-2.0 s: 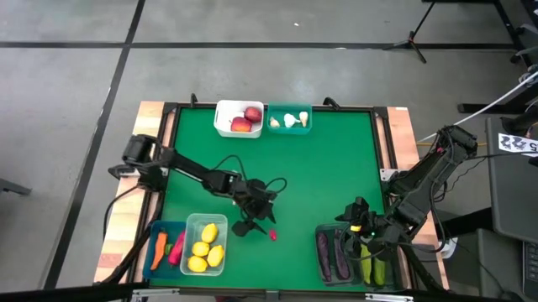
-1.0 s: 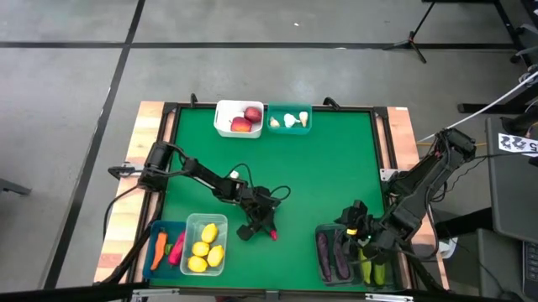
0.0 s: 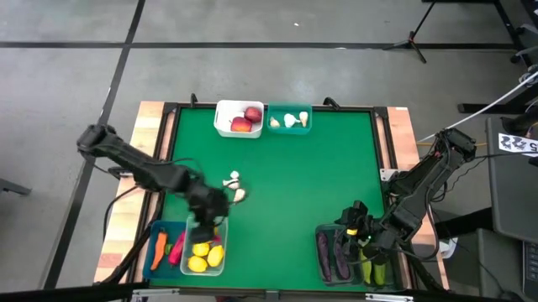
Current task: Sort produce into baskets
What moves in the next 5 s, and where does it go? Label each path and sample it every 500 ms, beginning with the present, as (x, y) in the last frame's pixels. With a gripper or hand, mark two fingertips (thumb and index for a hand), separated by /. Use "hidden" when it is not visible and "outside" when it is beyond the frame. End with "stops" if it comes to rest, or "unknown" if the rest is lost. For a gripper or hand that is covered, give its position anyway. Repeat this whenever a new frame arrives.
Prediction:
small pink radish: (216, 239) hidden hidden hidden hidden (174, 232) stops
long-stemmed garlic bulb: (232, 184) (232, 184) (232, 184) (232, 184) (232, 184) (232, 184) hidden (232, 184) (231, 185) (242, 182) (266, 145)
robot's left gripper: (221, 234)/(220, 237) (169, 233)/(170, 236) (162, 235)/(163, 238) (159, 229)/(160, 232) (159, 233)/(162, 239) (191, 209)/(197, 218) (231, 171)/(236, 182) (234, 179)/(235, 190) (232, 183)/(233, 193) (237, 185)/(238, 190) (266, 144)/(269, 151)

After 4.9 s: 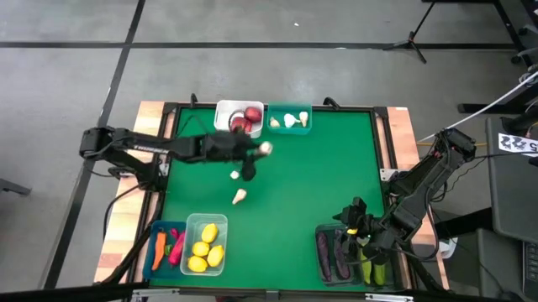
long-stemmed garlic bulb: (263, 149) (288, 114) (285, 110) (282, 112) stops
small white garlic bulb: (235, 174) (235, 174) (235, 174) hidden hidden (235, 174) (235, 174) (243, 169) (266, 119) (281, 107) hidden
human hand: outside (254, 297)/(248, 289) (251, 281)/(246, 273) outside outside outside outside outside outside (247, 289)/(240, 281) (247, 294)/(241, 288)
robot's left gripper: (264, 153)/(266, 159) (288, 116)/(291, 121) (285, 106)/(291, 113) (273, 140)/(277, 154) (246, 156)/(248, 169) (239, 166)/(243, 178) (233, 170)/(237, 180) (243, 169)/(246, 175) (267, 121)/(270, 126) (283, 106)/(286, 110) (282, 111)/(288, 119)

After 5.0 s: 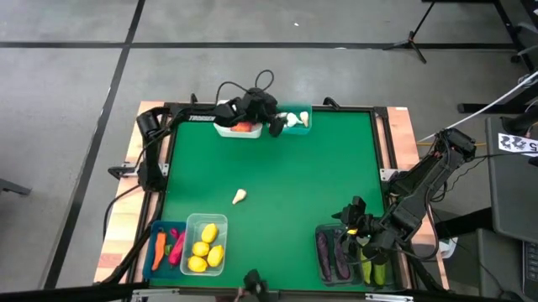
tapered cream garlic bulb: (240, 196) (240, 196) (240, 196) hidden hidden hidden hidden hidden hidden (219, 199) (245, 179)
robot's left gripper: (282, 111)/(288, 119) (267, 160)/(271, 174) (244, 181)/(252, 194) (236, 185)/(244, 197) (234, 185)/(237, 200) (215, 185)/(210, 200) (221, 189)/(211, 200) (223, 195)/(213, 206) (221, 192)/(217, 198) (218, 192)/(213, 199) (235, 179)/(231, 187)

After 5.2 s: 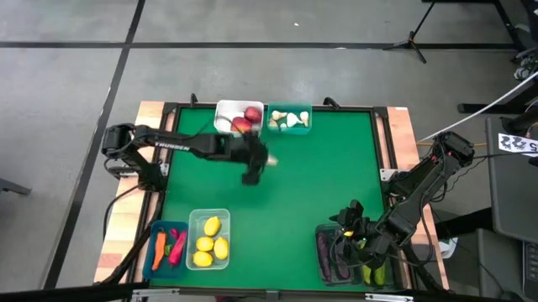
tapered cream garlic bulb: (270, 160) (285, 118) (285, 106) hidden hidden hidden (277, 112) stops
human hand: outside (252, 296)/(248, 288) (249, 283)/(243, 273) (246, 284)/(241, 275) outside outside outside outside outside outside outside
robot's left gripper: (262, 161)/(262, 169) (282, 113)/(286, 120) (282, 106)/(286, 111) (280, 106)/(289, 114) (292, 114)/(300, 125) (281, 166)/(274, 183) (234, 185)/(219, 208) (198, 178)/(182, 200) (190, 177)/(175, 196) (196, 181)/(183, 199) (205, 188)/(193, 206)
robot's right gripper: (324, 235)/(330, 221) (324, 233)/(330, 218) (325, 232)/(331, 218) (325, 232)/(331, 218) (325, 232)/(331, 217) (319, 245)/(319, 226) (339, 223)/(331, 201) (364, 200)/(355, 180) (370, 195)/(360, 178) (363, 198)/(355, 181) (356, 202)/(348, 186)

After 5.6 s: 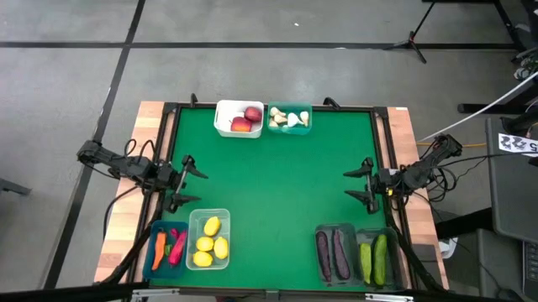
robot's left gripper: (208, 180)/(201, 200) (212, 174)/(206, 193) stops

